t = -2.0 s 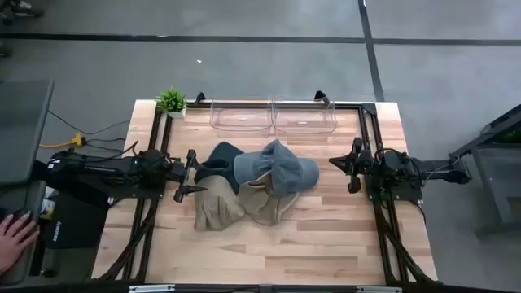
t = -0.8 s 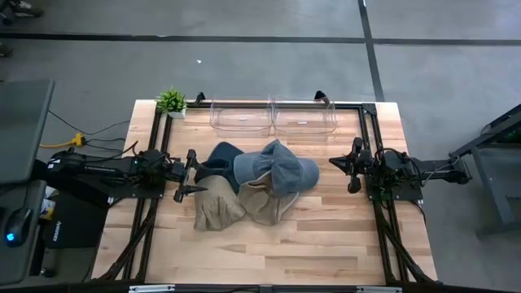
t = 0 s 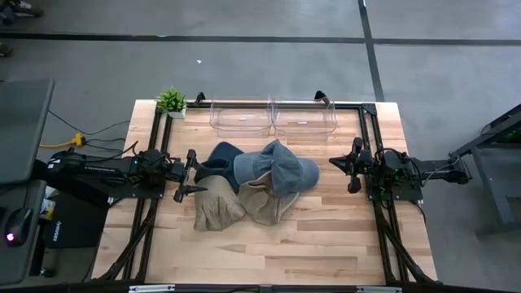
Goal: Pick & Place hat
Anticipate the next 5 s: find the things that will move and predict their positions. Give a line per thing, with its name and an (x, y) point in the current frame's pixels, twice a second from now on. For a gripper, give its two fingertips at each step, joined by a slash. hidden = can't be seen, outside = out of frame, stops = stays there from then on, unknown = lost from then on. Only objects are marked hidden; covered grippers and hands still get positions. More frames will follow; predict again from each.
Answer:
robot's left gripper: (213, 175)/(208, 190) (213, 175)/(208, 190) (212, 169)/(209, 183) (212, 169)/(210, 175) (207, 183)/(205, 189) (193, 184)/(195, 191) (197, 186)/(202, 193) (198, 178)/(204, 187) (202, 181)/(208, 189) (207, 190)/(212, 196) (207, 194)/(209, 197)

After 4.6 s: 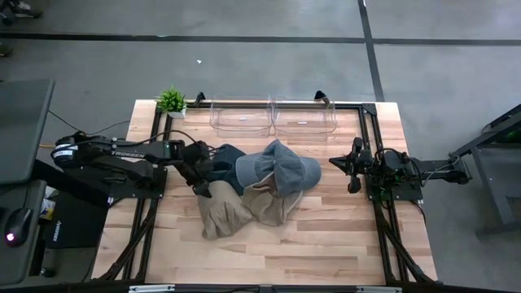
beige cap: (222, 211) (223, 213) (224, 214) (216, 212) (218, 203) (223, 192) (228, 186) (230, 180) (232, 174) (233, 173) (231, 179)
robot's left gripper: (207, 190)/(211, 197) (207, 195)/(208, 197) (207, 198)/(207, 198) (197, 198)/(197, 198) (195, 188)/(195, 188) (199, 181)/(199, 181) (202, 176)/(202, 176) (202, 172)/(202, 172) (205, 163)/(205, 163) (209, 162)/(209, 162) (207, 168)/(207, 168)
robot's right gripper: (329, 161)/(329, 161) (329, 161)/(329, 161) (329, 161)/(329, 161) (329, 161)/(329, 161) (329, 161)/(329, 161) (329, 161)/(329, 161) (329, 161)/(329, 161) (329, 161)/(329, 161) (329, 158)/(329, 158) (318, 158)/(318, 158) (277, 158)/(279, 151)

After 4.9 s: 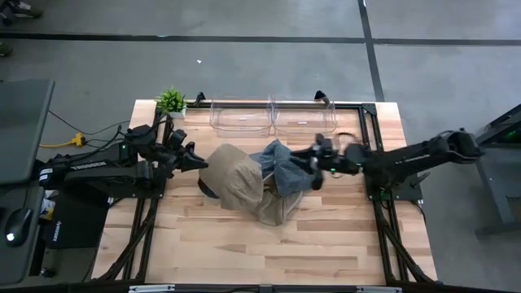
beige cap: (232, 177) (228, 183) (224, 189) (220, 195) (220, 197) (220, 200) (219, 201) (217, 202) (219, 197) (219, 167) (235, 118)
robot's left gripper: (208, 166)/(208, 166) (202, 177)/(202, 177) (201, 179)/(201, 179) (201, 179)/(201, 179) (201, 179)/(201, 179) (202, 178)/(202, 178) (203, 176)/(203, 176) (203, 176)/(203, 176) (206, 164)/(203, 168) (197, 143)/(190, 151) (196, 141)/(189, 149)
robot's right gripper: (287, 159)/(288, 154) (251, 161)/(250, 152) (238, 174)/(234, 167) (233, 172)/(229, 165) (234, 171)/(230, 164) (230, 179)/(226, 172) (227, 184)/(223, 178) (225, 182)/(224, 181) (224, 181)/(224, 181) (227, 162)/(227, 162) (242, 119)/(242, 118)

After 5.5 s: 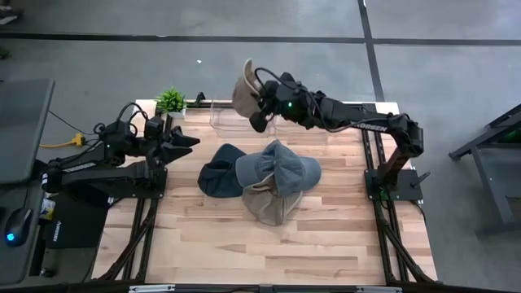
beige cap: (248, 91) (246, 92) (246, 95) (247, 85) (247, 82) (247, 82) (252, 82) (257, 83) (251, 88) (242, 91) (239, 92)
robot's left gripper: (199, 143)/(193, 150) (202, 129)/(206, 134) (212, 113)/(219, 122) (211, 76)/(217, 76) (226, 81)/(232, 77) (231, 85)/(239, 81) (234, 84)/(237, 83) (234, 85)/(234, 85) (227, 85)/(228, 85) (219, 80)/(219, 80) (219, 78)/(219, 78)
robot's right gripper: (252, 95)/(252, 95) (244, 97)/(244, 97) (244, 100)/(244, 100) (247, 97)/(247, 96) (246, 96)/(246, 96) (243, 98)/(243, 98) (242, 99)/(242, 99) (242, 102)/(242, 100) (243, 109)/(246, 100) (267, 97)/(267, 96) (273, 95)/(273, 95)

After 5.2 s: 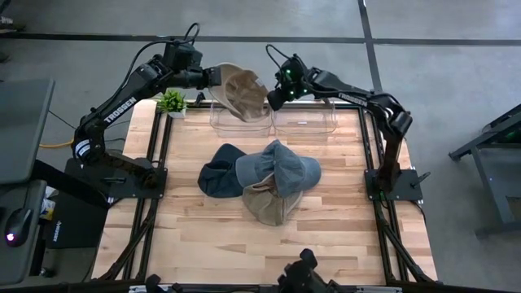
beige cap: (239, 92) (240, 92) (240, 93) (245, 89) (254, 89) (252, 88) (247, 88) (242, 89) (240, 90) (239, 92) (240, 98)
robot's left gripper: (220, 79)/(220, 79) (221, 78)/(221, 78) (225, 80)/(225, 80) (234, 77)/(234, 77) (246, 80)/(246, 80) (241, 76)/(241, 76) (234, 75)/(234, 75) (229, 77)/(229, 77) (228, 77)/(228, 77) (223, 76)/(223, 76) (219, 82)/(219, 82)
robot's right gripper: (272, 97)/(272, 97) (264, 103)/(264, 103) (250, 91)/(250, 91) (247, 89)/(247, 89) (245, 91)/(245, 91) (244, 94)/(246, 93) (245, 94)/(249, 91) (249, 91)/(254, 89) (251, 91)/(253, 90) (256, 95)/(256, 95) (273, 104)/(273, 104)

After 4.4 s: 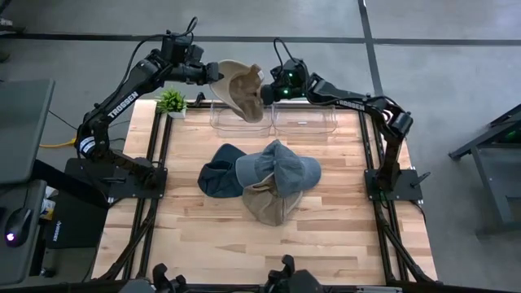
beige cap: (239, 90) (240, 97) (241, 103) (245, 107) (250, 110) (251, 109) (250, 113) (247, 115) (255, 116) (258, 117) (259, 119)
robot's left gripper: (224, 76)/(224, 76) (219, 81)/(219, 81) (224, 90)/(224, 90) (229, 100)/(229, 100) (240, 93)/(240, 93) (243, 96)/(243, 96) (239, 105)/(239, 105) (233, 108)/(233, 108) (246, 113)/(246, 113) (248, 114)/(248, 114) (251, 111)/(258, 113)
robot's right gripper: (255, 94)/(255, 94) (271, 103)/(271, 103) (283, 105)/(283, 105) (296, 94)/(296, 94) (297, 99)/(297, 99) stops

